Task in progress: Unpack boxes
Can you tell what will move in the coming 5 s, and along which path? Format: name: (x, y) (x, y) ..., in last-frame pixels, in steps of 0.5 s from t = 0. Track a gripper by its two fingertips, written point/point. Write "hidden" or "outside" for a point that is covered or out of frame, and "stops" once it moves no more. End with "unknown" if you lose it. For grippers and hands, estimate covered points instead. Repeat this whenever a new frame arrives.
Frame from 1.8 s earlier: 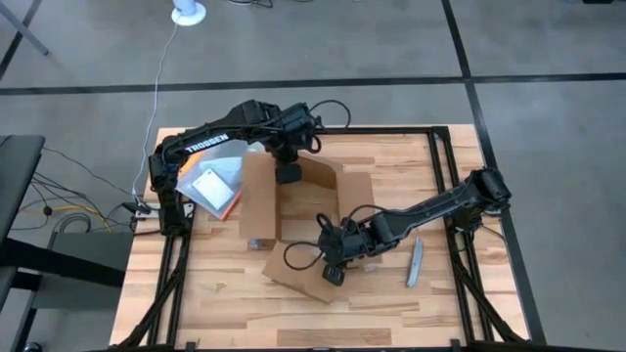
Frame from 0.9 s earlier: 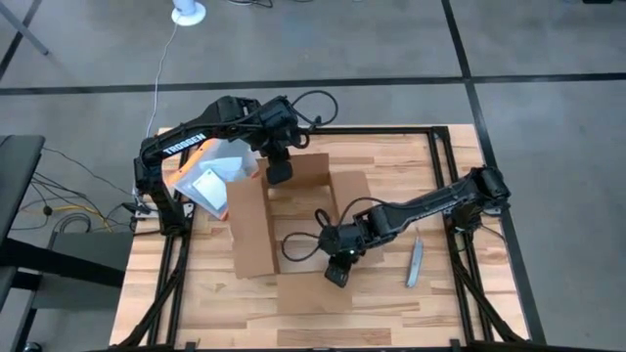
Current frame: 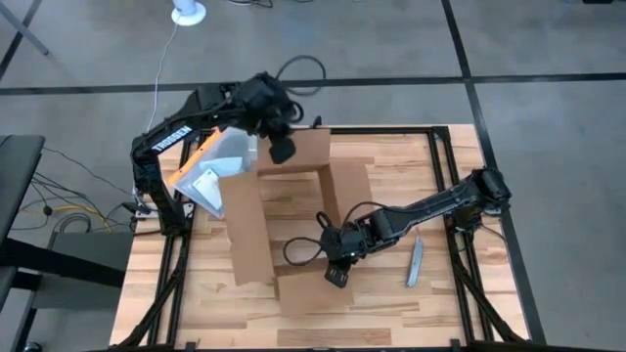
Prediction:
brown cardboard box: (299, 218) (306, 250) stops
left gripper: (285, 135)/(290, 135) (285, 136)/(289, 135) (277, 136)/(282, 135) (270, 136)/(275, 135) (265, 151)/(270, 150) (264, 189)/(268, 187) (268, 210)/(271, 208) (278, 196)/(281, 194) (280, 181)/(283, 179) (274, 193)/(278, 192) (272, 198)/(276, 197)
right gripper: (336, 268)/(340, 270) (344, 276)/(348, 278) (343, 269)/(347, 271) (341, 262)/(345, 264) (338, 251)/(341, 253) (331, 234)/(334, 237) (325, 217)/(327, 220) (321, 213)/(322, 216) (321, 222)/(322, 225) (323, 223)/(325, 226) (330, 214)/(332, 217)

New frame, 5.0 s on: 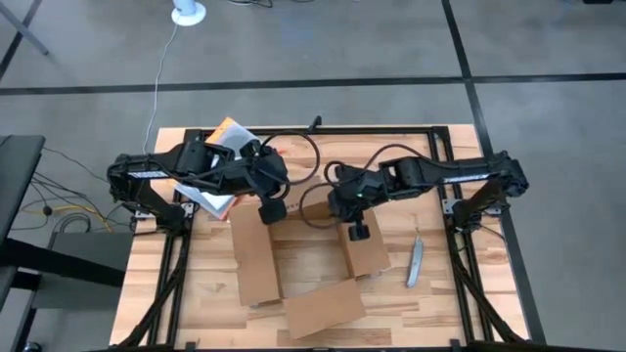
brown cardboard box: (307, 249) (307, 249) (310, 244) (310, 241) (304, 242) (301, 244) (299, 245) (298, 245) (301, 242) (304, 238) (306, 232)
left gripper: (272, 198)/(276, 197) (272, 211)/(276, 209) (292, 255)/(297, 255) (301, 280)/(306, 280) (300, 284)/(304, 284) (286, 293)/(291, 293) (265, 308)/(270, 308) (245, 324)/(249, 324) (253, 318)/(258, 318) (262, 312)/(267, 312) (266, 304)/(271, 304)
right gripper: (330, 214)/(332, 217) (320, 210)/(323, 212) (323, 189)/(327, 191) (329, 177)/(333, 179) (333, 173)/(337, 176) (340, 179)/(343, 185) (350, 191)/(351, 202) (359, 203)/(360, 219) (362, 205)/(363, 220) (365, 207)/(366, 222) (367, 208)/(368, 223)

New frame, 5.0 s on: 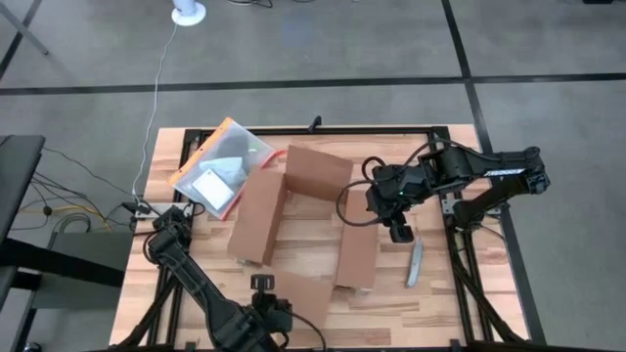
brown cardboard box: (306, 232) (312, 211) (312, 215) (309, 216) (301, 217) (296, 219) (296, 219) (296, 219) (296, 219) (304, 219) (311, 220)
left gripper: (266, 304)/(271, 304) (275, 281)/(280, 281) (280, 259)/(284, 261) (277, 240)/(280, 243) (273, 238)/(277, 242) (278, 233)/(282, 237) (277, 213)/(294, 216) (262, 207)/(285, 212) (254, 210)/(275, 216) (262, 214)/(272, 216) (272, 215)/(277, 216)
right gripper: (367, 208)/(368, 223) (369, 209)/(370, 224) (390, 205)/(390, 220) (383, 218)/(380, 234) (351, 205)/(348, 219) (355, 199)/(353, 212) (382, 211)/(379, 224) (393, 224)/(390, 235) stops

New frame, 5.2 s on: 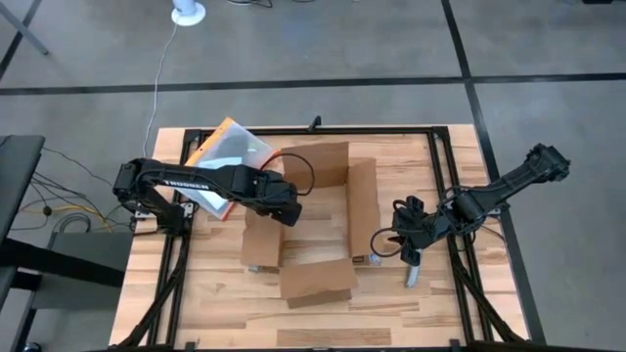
brown cardboard box: (313, 221) (313, 221) (308, 239) (304, 256) (299, 274) (315, 257) (303, 259) (304, 243) (302, 252) (297, 245) (292, 243)
left gripper: (275, 215)/(280, 216) (277, 216)/(282, 217) (285, 221)/(290, 221) (294, 227)/(298, 226) (302, 232)/(306, 230) (304, 225)/(307, 223) (296, 214)/(299, 212) (285, 193)/(287, 190) (298, 199)/(300, 196) (290, 189)/(292, 187) (281, 185)/(283, 182)
right gripper: (390, 228)/(387, 239) (390, 228)/(387, 239) (375, 221)/(373, 232) (360, 215)/(358, 226) (345, 208)/(343, 219) (346, 190)/(344, 202) (319, 211)/(317, 224) (320, 200)/(318, 212) (313, 215)/(310, 226) (319, 214)/(318, 226) (326, 209)/(325, 221)

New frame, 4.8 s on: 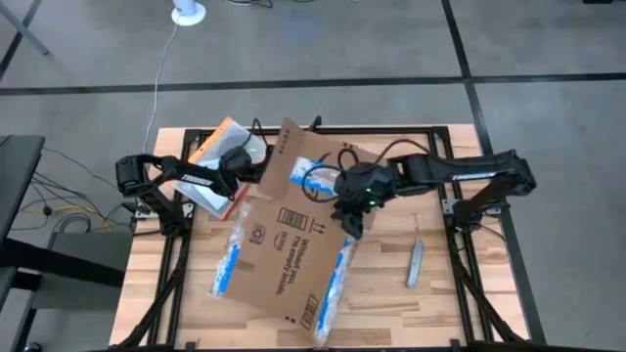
brown cardboard box: (294, 240) (290, 249) (285, 258) (289, 258) (284, 255) (278, 254) (277, 254) (291, 249) (306, 243) stops
left gripper: (280, 179)/(282, 176) (283, 194)/(285, 191) (281, 202)/(283, 199) (283, 177)/(285, 174) (288, 174)/(289, 171) (286, 198)/(288, 195) (284, 221)/(287, 219) (282, 219)/(285, 217) (280, 217)/(283, 215) (276, 220)/(278, 218) (272, 223)/(273, 220)
right gripper: (334, 205)/(332, 217) (314, 215)/(314, 226) (310, 222)/(312, 233) (326, 224)/(328, 235) (321, 229)/(320, 240) (308, 234)/(306, 244) (300, 237)/(298, 246) (305, 229)/(303, 239) (310, 221)/(308, 232) (317, 219)/(316, 226) (323, 217)/(323, 221)

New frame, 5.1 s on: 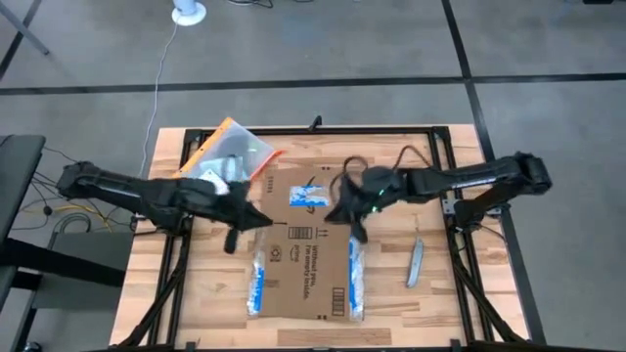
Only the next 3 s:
left gripper: (271, 224)/(272, 221) (241, 205)/(242, 202) (245, 213)/(245, 210) (246, 215)/(246, 212) stops
right gripper: (325, 217)/(325, 220) (375, 198)/(375, 200) (387, 202)/(387, 205) (392, 207)/(392, 209) stops

